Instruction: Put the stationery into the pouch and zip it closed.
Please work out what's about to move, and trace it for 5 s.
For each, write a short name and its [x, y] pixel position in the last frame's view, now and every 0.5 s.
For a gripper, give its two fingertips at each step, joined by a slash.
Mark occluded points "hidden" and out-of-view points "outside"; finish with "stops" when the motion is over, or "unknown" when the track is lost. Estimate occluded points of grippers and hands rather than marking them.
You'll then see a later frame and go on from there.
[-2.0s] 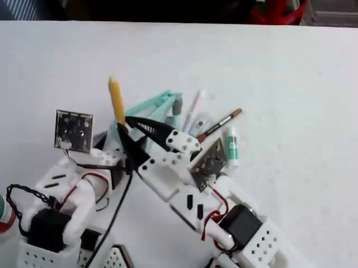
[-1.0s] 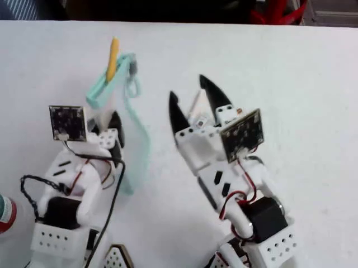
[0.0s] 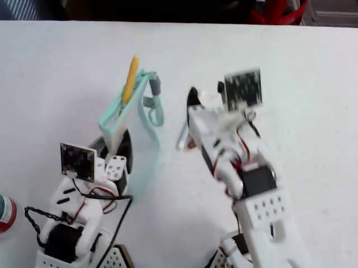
translucent teal zipper pouch: [133, 131] [132, 132] [132, 134] [133, 137] stops
small blue and white eraser: hidden [199, 125] [199, 125] [199, 125] [199, 125] [199, 125] [199, 125] [201, 125] [214, 89] [135, 76] hidden
left gripper: [120, 127]/[127, 129] [120, 127]/[127, 129] [124, 130]/[132, 133] [128, 134]/[136, 137] [132, 138]/[141, 141] [132, 136]/[141, 139] stops
right gripper: [193, 87]/[220, 82] [174, 46]/[201, 43] [185, 55]/[211, 52] [196, 64]/[221, 61] [206, 73]/[230, 70] [199, 99]/[221, 99] [194, 114]/[213, 116] [198, 117]/[209, 119] [210, 78]/[223, 80] [124, 76]/[142, 68] [120, 90]/[141, 74]

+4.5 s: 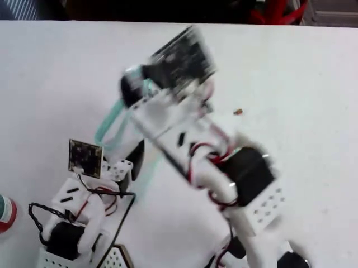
right gripper: [124, 76]/[142, 68] [120, 90]/[141, 74] [115, 103]/[139, 80] [121, 108]/[154, 76] [205, 85]/[249, 83] [204, 103]/[239, 99] [204, 104]/[239, 100] [204, 104]/[239, 100] [197, 97]/[227, 94] [193, 100]/[212, 98] [196, 93]/[206, 93]

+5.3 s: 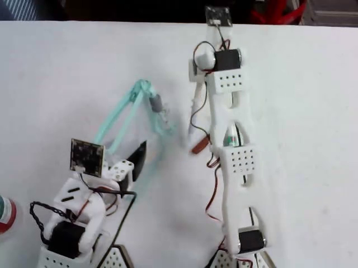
pastel white and blue pen: [196, 109] [197, 110] [194, 99] [181, 78] [151, 85] hidden hidden hidden hidden hidden hidden
left gripper: [137, 136]/[147, 140] [137, 136]/[147, 140] [141, 138]/[150, 142] [149, 141]/[158, 147] [149, 141]/[158, 147] [148, 142]/[157, 147] [146, 143]/[155, 148] [140, 145]/[150, 150] [144, 142]/[154, 148] [145, 143]/[155, 149] [150, 146]/[160, 154]
right gripper: [196, 80]/[205, 80] [196, 78]/[206, 77] [190, 75]/[202, 73] [173, 75]/[187, 68] [141, 85]/[155, 74] [127, 100]/[147, 77] [124, 117]/[156, 78] [143, 111]/[180, 75] [193, 102]/[227, 85] [227, 111]/[256, 109] [223, 115]/[243, 116]

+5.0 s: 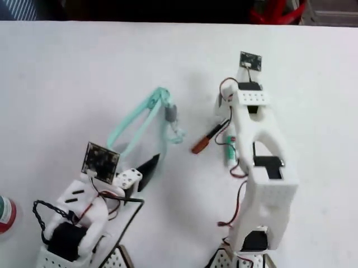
translucent teal zipper pouch: [142, 138] [142, 138] [142, 138] [142, 138] [141, 139] [141, 141] [141, 141] [139, 147] [143, 143] [142, 147] [143, 146]
black marker with brown cap: [216, 131] [215, 133] [217, 92] [183, 71] [135, 71] [134, 105] [133, 119] hidden hidden hidden hidden
left gripper: [150, 146]/[160, 154] [150, 146]/[160, 154] [150, 146]/[160, 154] [150, 146]/[160, 154] [150, 147]/[160, 154] [150, 149]/[160, 156] [149, 150]/[159, 157] [142, 147]/[152, 154] [151, 151]/[161, 159] [144, 145]/[157, 154] [141, 142]/[156, 154]
right gripper: [223, 115]/[243, 116] [220, 113]/[228, 116] [218, 63]/[228, 63] [179, 50]/[191, 45] [126, 67]/[138, 58] [127, 102]/[137, 95] [126, 117]/[136, 111] [137, 135]/[173, 99] [145, 111]/[175, 82] [149, 124]/[160, 118] [150, 129]/[159, 123]

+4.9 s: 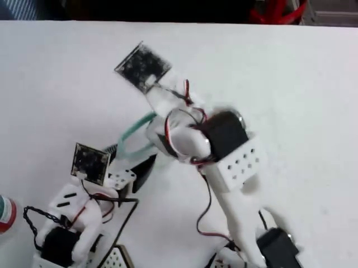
translucent teal zipper pouch: [144, 145] [138, 150] [139, 147] [139, 144] [140, 141] [142, 137] stops
green and white glue stick: hidden hidden hidden hidden hidden hidden [232, 147] [233, 144] [226, 131] [188, 78] [138, 90]
right gripper: [154, 126]/[162, 119] [135, 142]/[144, 135] [134, 141]/[143, 134] [133, 139]/[142, 132] [132, 138]/[141, 131] [163, 103]/[172, 97] [230, 132]/[253, 130] [228, 133]/[246, 132] [217, 123]/[233, 121] [172, 71]/[197, 58] [121, 87]/[144, 71]

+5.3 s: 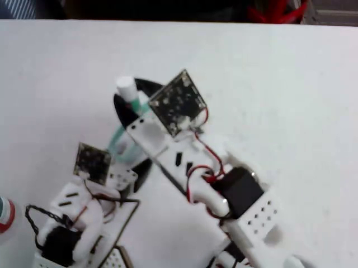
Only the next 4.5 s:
translucent teal zipper pouch: [141, 138] [141, 140] [143, 140] [143, 138] [143, 136] [146, 128] [169, 136] [167, 136] [167, 142] [167, 147]
green and white glue stick: [130, 96] [132, 118] hidden hidden hidden hidden hidden hidden hidden hidden
left gripper: [140, 142]/[155, 153] [140, 143]/[154, 154] [140, 143]/[154, 154] [139, 142]/[153, 152] [137, 141]/[151, 151] [135, 136]/[149, 143] [153, 142]/[165, 152] [151, 144]/[163, 154] [152, 145]/[164, 155] [153, 146]/[166, 156]
right gripper: [116, 94]/[135, 79] [120, 113]/[137, 97] [135, 130]/[168, 92] [140, 121]/[168, 91] [145, 112]/[167, 90] [163, 115]/[185, 92] [177, 119]/[211, 79] [176, 109]/[189, 99] [180, 116]/[187, 106] [160, 153]/[166, 145]

